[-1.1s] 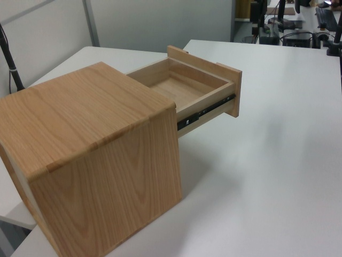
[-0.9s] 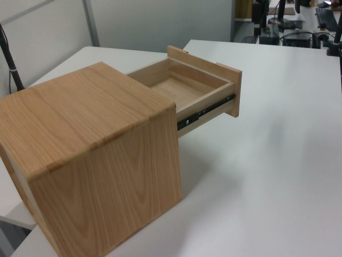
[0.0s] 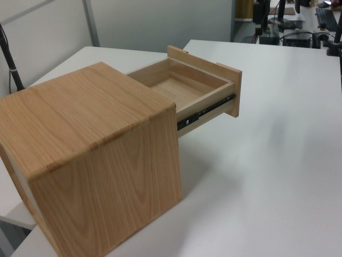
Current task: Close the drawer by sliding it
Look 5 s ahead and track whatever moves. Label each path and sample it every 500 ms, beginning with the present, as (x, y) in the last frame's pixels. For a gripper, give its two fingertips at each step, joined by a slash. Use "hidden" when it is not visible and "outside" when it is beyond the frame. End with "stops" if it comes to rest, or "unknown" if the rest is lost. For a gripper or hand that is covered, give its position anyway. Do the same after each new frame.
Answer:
wooden drawer: (182, 93) (182, 93) (182, 93) (182, 93) (182, 93) (182, 93) (171, 98) (138, 113) (118, 124) hidden hidden
robot gripper: (256, 44)/(257, 41) (258, 44)/(257, 41) (262, 45)/(258, 41) (261, 47)/(253, 43) (242, 52)/(240, 50) (223, 66)/(221, 65) (205, 78)/(203, 76) (179, 94)/(177, 93) (163, 123)/(162, 122) (159, 134)/(157, 133) (167, 124)/(166, 123)

